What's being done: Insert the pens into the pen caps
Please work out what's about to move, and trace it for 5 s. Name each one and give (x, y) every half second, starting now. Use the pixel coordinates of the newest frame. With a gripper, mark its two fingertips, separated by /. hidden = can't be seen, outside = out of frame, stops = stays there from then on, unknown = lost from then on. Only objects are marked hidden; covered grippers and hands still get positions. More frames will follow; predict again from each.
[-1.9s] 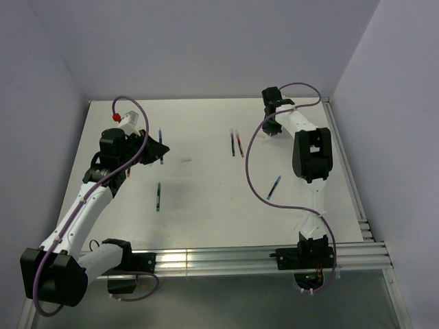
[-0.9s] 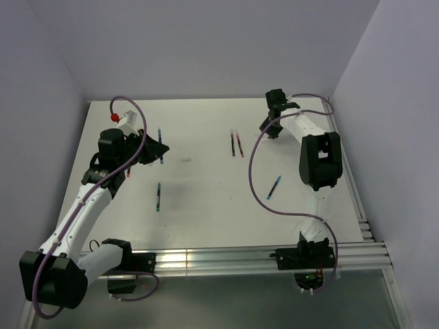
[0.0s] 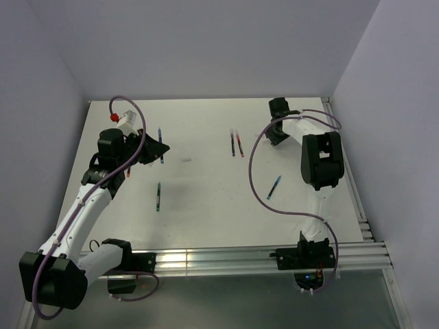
dark blue pen: (160, 145) (160, 145) (160, 145) (161, 145) (162, 145) (171, 147) (190, 152) (208, 154) (209, 155) (207, 150) (208, 149)
clear pen cap: (265, 141) (265, 141) (265, 141) (265, 141) (266, 143) (266, 138) (257, 126) (234, 129) (224, 125) (222, 120) (222, 119)
robot's left gripper: (166, 147)/(168, 147) (166, 147)/(167, 147) (166, 147)/(168, 147) (167, 147)/(168, 147) (167, 148)/(169, 147) (173, 147)/(174, 147) (197, 154)/(198, 154) (214, 158)/(215, 159) (214, 157)/(215, 157) (213, 152)/(214, 153) (214, 152)/(215, 153)
robot's right gripper: (269, 138)/(273, 143) (268, 138)/(271, 142) (267, 137)/(269, 141) (267, 137)/(268, 139) (266, 139)/(267, 139) (268, 136)/(269, 136) (256, 123)/(257, 123) (234, 122)/(235, 122) (222, 115)/(223, 116) (223, 111)/(223, 112) (223, 111)/(223, 112)

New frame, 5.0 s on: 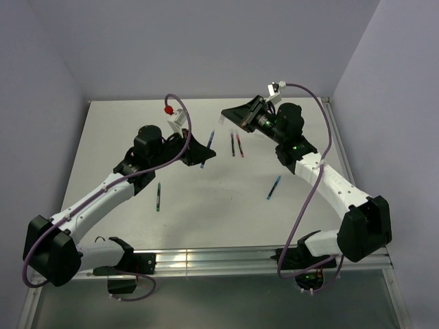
dark blue pen: (208, 149) (209, 150) (209, 150) (209, 150) (209, 149) (209, 149) (207, 148) (204, 149) (200, 150) (195, 151) (193, 152)
clear pen cap: (222, 119) (218, 121) (217, 122) (217, 124) (216, 125) (215, 127) (212, 128) (209, 129) (204, 131) (199, 133) (196, 133)
robot's left gripper: (214, 152)/(215, 153) (215, 153)/(216, 154) (215, 153)/(216, 154) (215, 153)/(216, 153) (214, 153)/(215, 153) (214, 152)/(215, 153) (213, 151)/(214, 151) (210, 152)/(211, 152) (204, 151)/(206, 152) (201, 153)/(202, 153) (198, 153)/(199, 153)
robot's right gripper: (223, 111)/(223, 112) (219, 114)/(219, 114) (217, 115)/(217, 116) (217, 116)/(218, 116) (216, 117)/(217, 118) (216, 119)/(216, 120) (213, 121)/(213, 122) (210, 124)/(211, 124) (203, 124)/(204, 125) (199, 126)/(200, 127) (196, 127)/(197, 127)

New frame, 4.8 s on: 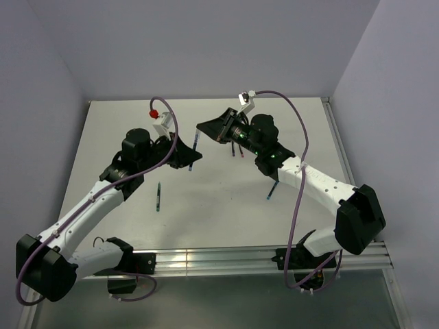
dark blue pen: (194, 152) (191, 153) (189, 154) (201, 147) (218, 146) (223, 147) stops
clear pen cap: (198, 133) (193, 134) (192, 135) (202, 131) (217, 134) (222, 136) (223, 136) (220, 138) stops
robot's left gripper: (199, 153)/(200, 153) (196, 154)/(198, 154) (194, 154)/(195, 155) (189, 149)/(198, 151) (174, 150)/(184, 151) (170, 152)/(178, 152) (168, 152)/(176, 152) stops
robot's right gripper: (197, 127)/(198, 127) (193, 128)/(194, 128) (190, 129)/(191, 129) (198, 120)/(199, 120) (217, 129)/(218, 129) (222, 130)/(223, 130) (222, 132)/(225, 132) (225, 130)/(231, 130) (264, 158)/(268, 159) (272, 182)/(276, 184) (276, 182)/(279, 184)

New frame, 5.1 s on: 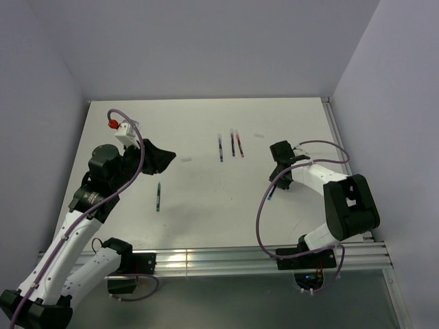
light blue pen: (274, 188) (271, 182) (245, 163) (203, 156) (193, 166) (188, 168) (185, 168) (182, 168) stops
robot's left gripper: (165, 152)/(174, 153) (167, 153)/(176, 154) (173, 155)/(181, 156) (176, 155)/(184, 156) (178, 150)/(184, 150) (179, 149)/(184, 150) (181, 151)/(184, 151) (181, 151)/(182, 151) stops
robot's right gripper: (276, 183)/(279, 185) (278, 183)/(278, 183) (245, 153)/(245, 153) (202, 149)/(202, 149) (191, 159)/(191, 159) (185, 163)/(185, 163) (181, 162)/(181, 162) (179, 163)/(180, 162) (175, 165)/(178, 164) (175, 167)/(178, 166) (174, 171)/(177, 170)

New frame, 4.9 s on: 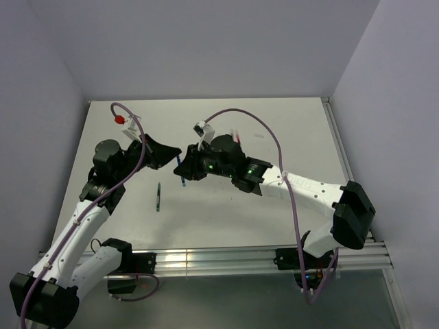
light blue pen: (180, 167) (182, 167) (184, 168) (209, 155) (233, 143) (236, 145) stops
robot's left gripper: (179, 149)/(180, 149) (180, 150)/(180, 150) (178, 150)/(182, 150) (157, 139)/(170, 136) (162, 146)/(172, 144) (175, 155)/(182, 154) (176, 144)/(183, 147) (184, 157)/(191, 162) (183, 157)/(189, 161) (187, 157)/(190, 159) (191, 156)/(193, 158)
robot's right gripper: (174, 171)/(177, 169) (175, 174)/(177, 173) (177, 175)/(178, 174) (207, 153)/(208, 153) (227, 148)/(228, 148) (231, 150)/(232, 150) stops

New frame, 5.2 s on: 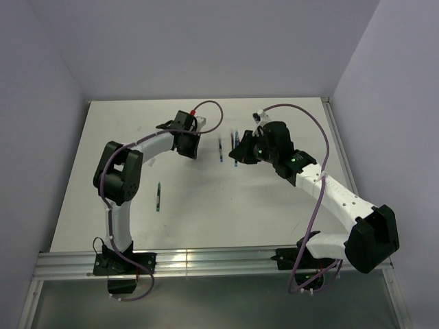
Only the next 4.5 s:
light blue pen: (237, 148) (222, 154) (208, 161) (207, 159) (206, 157) (206, 155) (207, 153) (208, 151) stops
clear pen cap: (194, 160) (191, 126) (194, 125) (197, 125) (200, 125) (201, 126) (202, 126) (204, 128) (207, 130) (209, 130)
robot's left gripper: (193, 157)/(195, 157) (189, 121)/(191, 121) (192, 121)/(193, 121) (197, 121)/(198, 120) (198, 121)/(199, 121) (200, 123)/(201, 123) (201, 123)/(201, 123) (203, 125)/(204, 125) (205, 127)/(206, 126) (208, 127)/(209, 127)
robot's right gripper: (231, 154)/(232, 154) (216, 160)/(216, 160) (201, 169)/(201, 169) (199, 167)/(200, 167) (199, 163)/(199, 163) (199, 162)/(200, 162) (201, 160)/(201, 160) (202, 159)/(202, 159) (203, 158)/(203, 158) (205, 157)/(206, 157)

